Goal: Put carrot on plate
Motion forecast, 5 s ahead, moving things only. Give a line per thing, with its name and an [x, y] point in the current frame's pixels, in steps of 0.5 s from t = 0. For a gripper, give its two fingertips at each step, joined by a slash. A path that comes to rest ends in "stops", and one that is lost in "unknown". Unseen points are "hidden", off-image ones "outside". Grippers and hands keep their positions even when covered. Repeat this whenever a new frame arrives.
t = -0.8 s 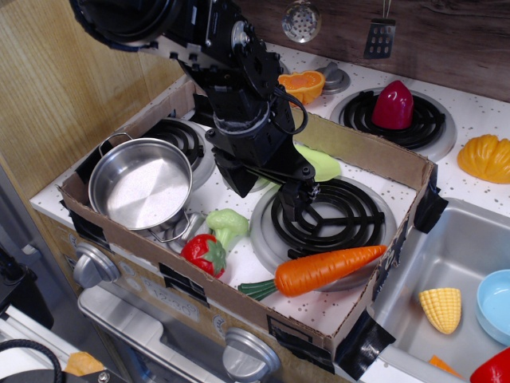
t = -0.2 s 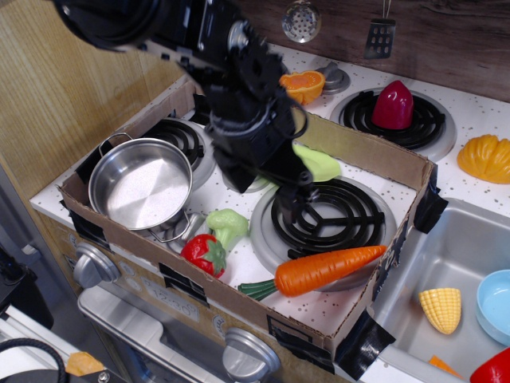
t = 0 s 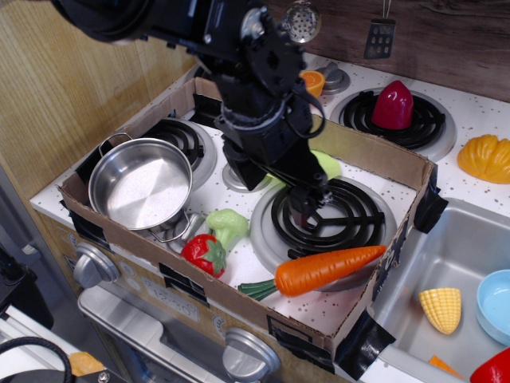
orange toy carrot with green stem: [316, 271] [316, 271] [316, 271] [316, 271] [321, 267] [334, 256] [335, 195] [311, 142] [299, 142] [302, 155] [306, 151]
black robot gripper: [250, 188]/[302, 224] [268, 231]/[314, 275] [282, 257]/[322, 307] [290, 260]/[325, 311] [301, 258]/[334, 306] [317, 248]/[347, 287] [324, 191]/[342, 220] [304, 140]/[310, 163] [292, 139]/[296, 160] [301, 153]/[306, 175] [313, 114]/[322, 156]

